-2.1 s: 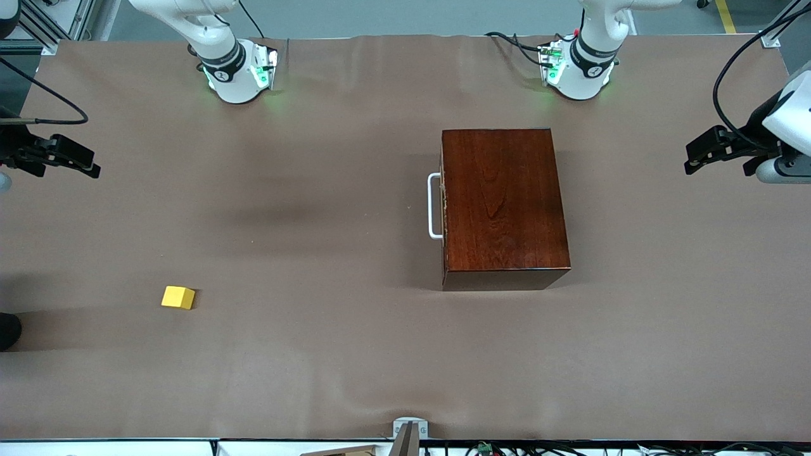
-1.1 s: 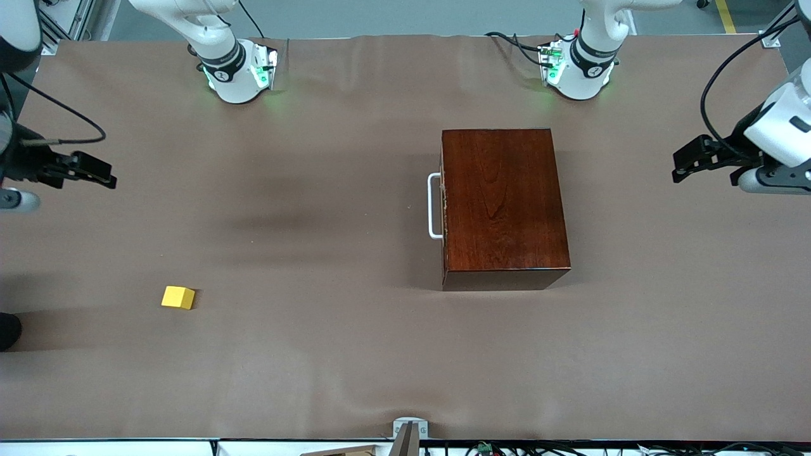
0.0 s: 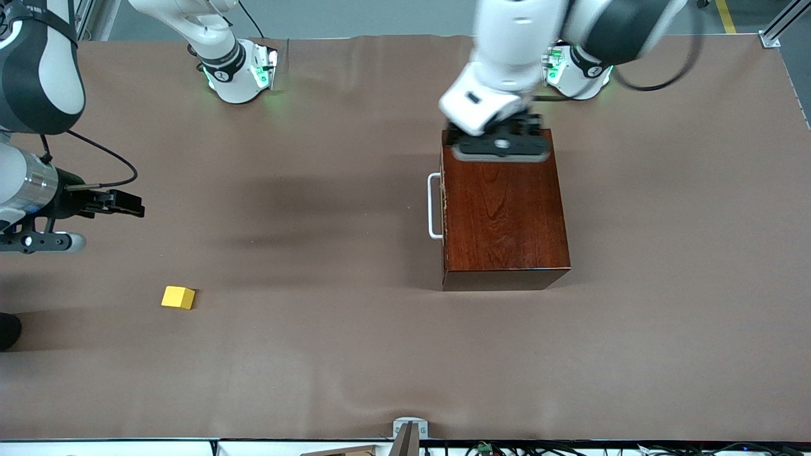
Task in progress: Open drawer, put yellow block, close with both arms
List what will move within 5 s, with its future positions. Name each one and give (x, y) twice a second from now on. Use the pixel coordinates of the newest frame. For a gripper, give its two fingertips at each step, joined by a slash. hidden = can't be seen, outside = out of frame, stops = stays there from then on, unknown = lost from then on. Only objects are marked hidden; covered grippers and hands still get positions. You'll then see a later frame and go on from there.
robot's left gripper: (463, 157)/(512, 158) (404, 166)/(446, 158) (391, 177)/(428, 171) (389, 188)/(425, 187) (395, 194)/(429, 194) (399, 198)/(432, 198) (404, 203)/(437, 203) (393, 206)/(427, 206) (392, 206)/(426, 206) (394, 209)/(428, 209) (398, 210)/(432, 209)
robot's right gripper: (95, 213)/(141, 212) (105, 227)/(149, 226) (115, 247)/(158, 246) (125, 267)/(164, 268) (135, 280)/(172, 282) (143, 284)/(179, 286) (146, 288)/(181, 291) (151, 291)/(185, 294) (158, 290)/(191, 293) (158, 297)/(191, 299) (163, 300)/(189, 302)

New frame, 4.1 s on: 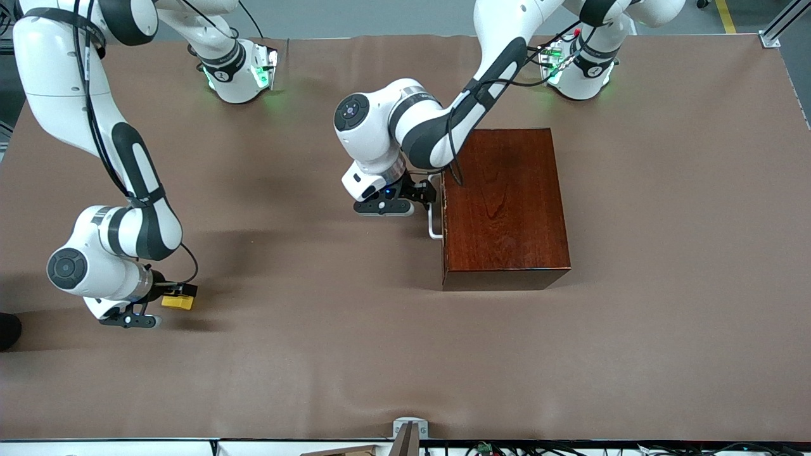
yellow block: (179, 298) (179, 298) (179, 298) (177, 298) (173, 297) (168, 296) (157, 294) (146, 293) (135, 298) (123, 304) (125, 301)
wooden drawer with white handle: (495, 206) (495, 206) (495, 206) (493, 206) (483, 206) (474, 206) (463, 206) (453, 206) (446, 206) (439, 206) (433, 206)
robot's left gripper: (393, 207)/(426, 207) (395, 210)/(429, 209) (398, 210)/(432, 209) (397, 211)/(430, 209) (385, 210)/(419, 209) (375, 209)/(409, 208) (363, 206)/(398, 205) (354, 206)/(389, 205) (348, 204)/(383, 204) (340, 203)/(376, 204) (333, 201)/(369, 203)
robot's right gripper: (158, 290)/(191, 293) (158, 298)/(191, 300) (165, 300)/(188, 302) (167, 300)/(187, 302) (166, 301)/(185, 302) (159, 299)/(179, 299) (146, 297)/(168, 292) (134, 299)/(156, 288) (123, 307)/(142, 288) (114, 316)/(129, 293) (120, 314)/(131, 290)

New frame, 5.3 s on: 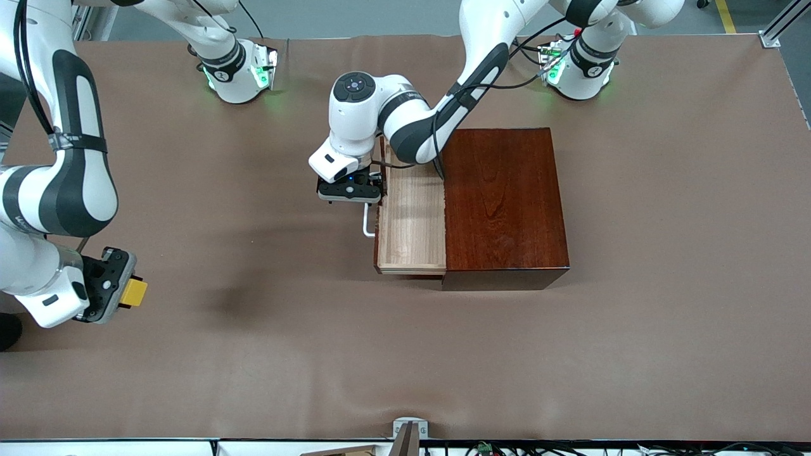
yellow block: (133, 293) (158, 291) (175, 289) (176, 288) (181, 282) hidden hidden (343, 241) (367, 230) (391, 220) (406, 215)
robot's left gripper: (331, 200)/(367, 202) (326, 199)/(362, 201) (325, 199)/(361, 199) (305, 185)/(344, 186) (321, 184)/(363, 181) (424, 167)/(472, 159) (546, 165)/(599, 161) (617, 160)/(669, 152) (671, 172)/(724, 170) stops
robot's right gripper: (127, 304)/(137, 280) (154, 305)/(162, 280) (171, 301)/(177, 276) (172, 300)/(178, 276) (180, 295)/(185, 270) (230, 282)/(231, 258) (297, 262)/(294, 238) (355, 246)/(352, 223) (392, 231)/(388, 209) (402, 222)/(399, 202) (412, 223)/(408, 203)

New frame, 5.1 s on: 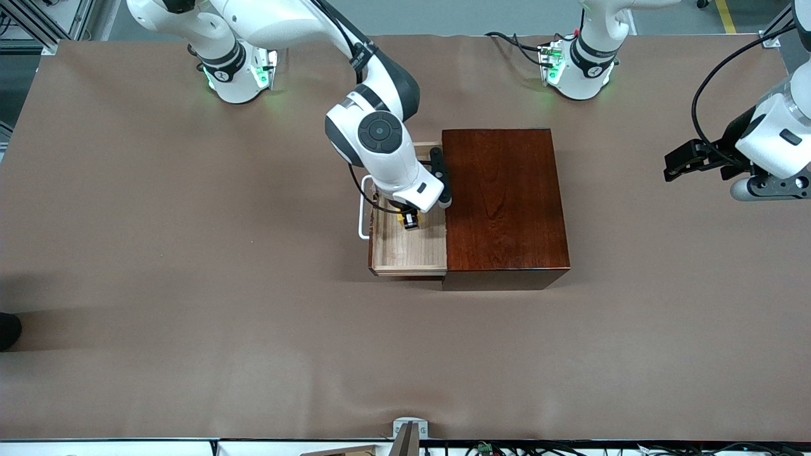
robot's left gripper: (668, 177)/(721, 175) (668, 177)/(720, 175) (667, 177)/(720, 175) (667, 177)/(720, 175) (663, 177)/(715, 176) (620, 175)/(673, 180) (570, 179)/(622, 191) (500, 162)/(547, 181) (425, 145)/(449, 181) (375, 156)/(383, 195) (360, 175)/(361, 211)
robot's right gripper: (414, 222)/(410, 203) (420, 216)/(417, 197) (420, 224)/(414, 192) (415, 215)/(410, 181) (356, 235)/(359, 196) (252, 265)/(272, 223) (177, 268)/(208, 230) (100, 249)/(140, 216) (63, 212)/(110, 189) (49, 178)/(98, 164) (44, 175)/(93, 165)

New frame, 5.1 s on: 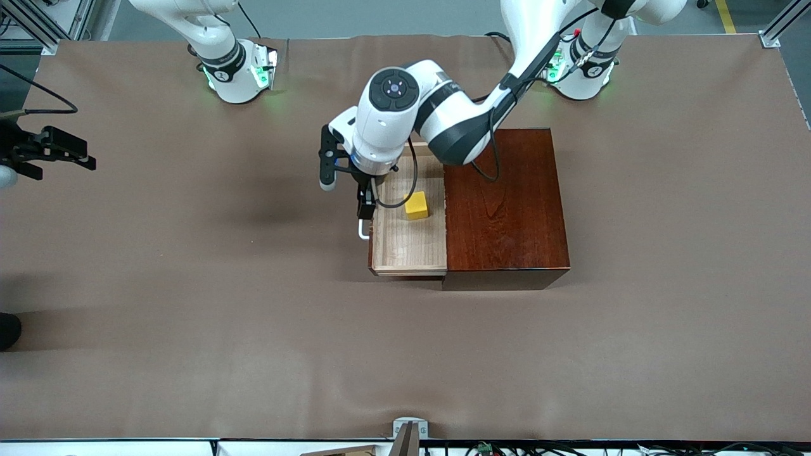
yellow block: (416, 205) (416, 205) (416, 205) (419, 205) (427, 205) (437, 205) (447, 205) (451, 205) hidden hidden hidden
wooden drawer with white handle: (424, 206) (424, 206) (425, 206) (428, 206) (437, 206) (449, 206) (459, 206) (471, 206) (489, 206) stops
robot's left gripper: (360, 177)/(361, 213) (358, 193)/(358, 227) (360, 196)/(360, 230) (366, 189)/(365, 223) (380, 186)/(378, 220) (399, 185)/(397, 219) (400, 186)/(398, 220) (411, 187)/(410, 221) (435, 186)/(435, 221) stops
robot's right gripper: (44, 174)/(93, 165) (44, 174)/(93, 166) (41, 170)/(88, 172) (34, 175)/(82, 178) stops

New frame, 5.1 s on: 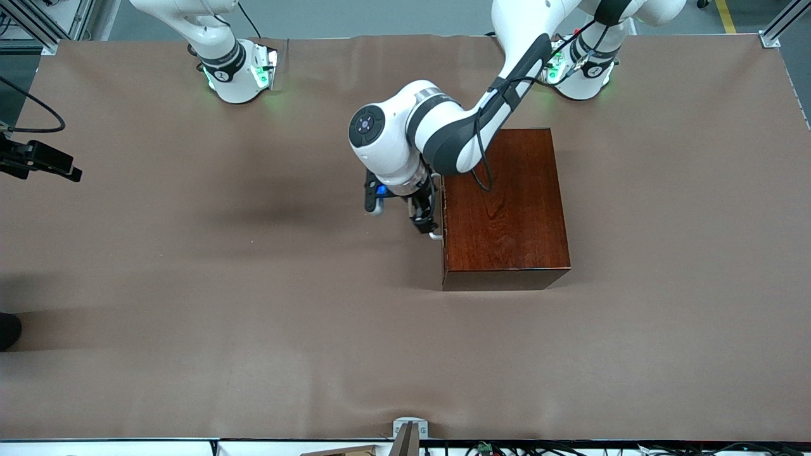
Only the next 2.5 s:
robot's left gripper: (433, 192)/(434, 226) (402, 195)/(412, 230) (530, 206)/(572, 242) (655, 197)/(715, 223) (697, 169)/(758, 187) (682, 156)/(741, 162)

